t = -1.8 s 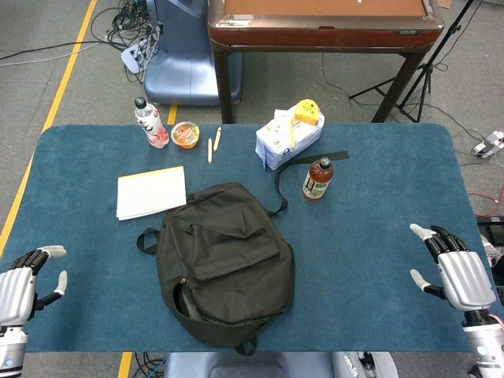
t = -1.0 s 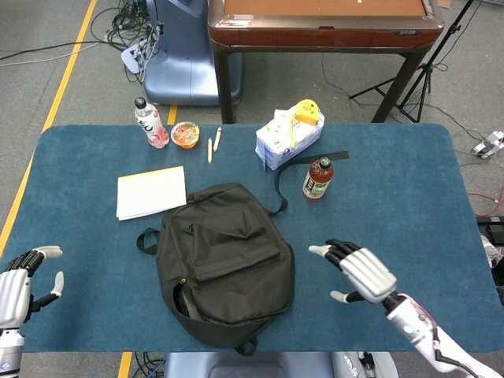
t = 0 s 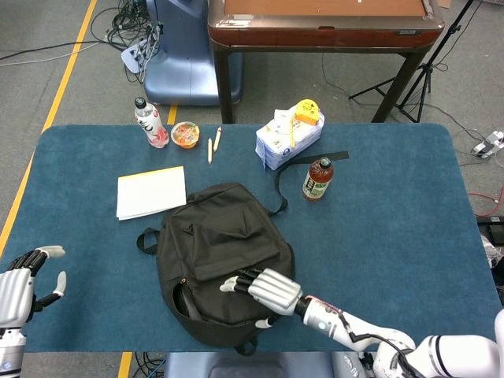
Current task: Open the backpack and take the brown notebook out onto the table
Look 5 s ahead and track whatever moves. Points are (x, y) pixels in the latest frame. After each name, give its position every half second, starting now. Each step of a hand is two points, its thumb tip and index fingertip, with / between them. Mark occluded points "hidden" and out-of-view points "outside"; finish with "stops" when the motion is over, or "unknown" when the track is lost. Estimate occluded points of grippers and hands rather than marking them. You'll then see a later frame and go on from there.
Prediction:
left robot hand: (63, 273)/(65, 252) (60, 274)/(61, 253) (61, 273)/(61, 253) (62, 266)/(63, 245) (74, 257)/(79, 246) (117, 265)/(119, 260) (156, 276)/(160, 273) (185, 289)/(189, 286) (191, 291)/(195, 287) (196, 291)/(202, 285) (212, 290)/(221, 280)
right robot hand: (257, 324)/(220, 288) (252, 313)/(218, 274) (254, 299)/(223, 258) (250, 286)/(232, 262) (241, 265)/(228, 246) (227, 246)/(214, 227) (216, 237)/(204, 219) (214, 231)/(202, 214) (215, 223)/(206, 205) (213, 211)/(206, 195) (212, 212)/(204, 196)

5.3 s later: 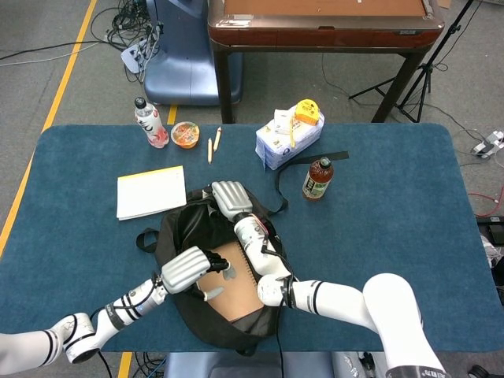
brown spiral notebook: (227, 285) (227, 285) (226, 286) (226, 286) (226, 286) (225, 282) (221, 268) (218, 260) (217, 260) (217, 259) (216, 253)
left robot hand: (222, 289)/(233, 276) (219, 294)/(234, 277) (216, 313)/(243, 280) (226, 323)/(256, 290) (230, 328)/(262, 295) (227, 321)/(257, 288) (218, 304)/(243, 267) (212, 298)/(237, 261) (211, 298)/(236, 261) (211, 297)/(232, 261) (206, 287)/(217, 263)
right robot hand: (211, 213)/(203, 196) (212, 214)/(205, 198) (213, 216)/(205, 200) (213, 223)/(205, 207) (216, 227)/(207, 211) (216, 225)/(208, 210) (215, 226)/(207, 211) (216, 223)/(208, 208) stops

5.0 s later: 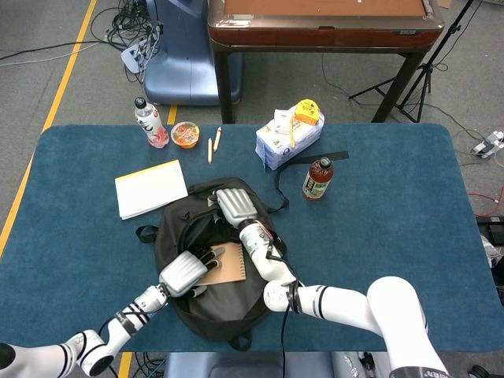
brown spiral notebook: (216, 253) (214, 247) (215, 246) (216, 247) (216, 250) (209, 252) (197, 243) (183, 234) (170, 228) (162, 224) (158, 214)
left robot hand: (206, 287)/(217, 263) (204, 273)/(213, 257) (206, 266)/(213, 255) (209, 268)/(214, 257) (211, 273)/(214, 261) (197, 258)/(203, 247) (177, 238)/(185, 229) (160, 226)/(167, 217) (145, 216)/(153, 207) (134, 205)/(143, 196) (132, 193)/(140, 183)
right robot hand: (217, 220)/(209, 205) (216, 219)/(208, 203) (216, 218)/(209, 202) (218, 215)/(211, 200) (223, 214)/(216, 199) (226, 215)/(219, 200) (230, 220)/(222, 203) (233, 232)/(222, 207) (234, 248)/(219, 212) (245, 272)/(224, 230) (258, 292)/(233, 247)

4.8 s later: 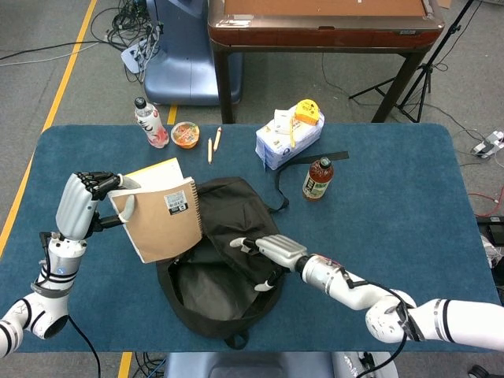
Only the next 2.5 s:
brown spiral notebook: (159, 220) (157, 206) (148, 198) (158, 209) (174, 226) (176, 229)
left robot hand: (131, 197)/(140, 187) (132, 188)/(140, 179) (139, 188)/(144, 178) (161, 220)/(167, 190) (139, 233)/(140, 192) (83, 243)/(77, 210)
right robot hand: (255, 288)/(231, 244) (263, 298)/(235, 252) (288, 272)/(265, 220) (306, 256)/(287, 201) (329, 247)/(314, 199) (374, 250)/(365, 218)

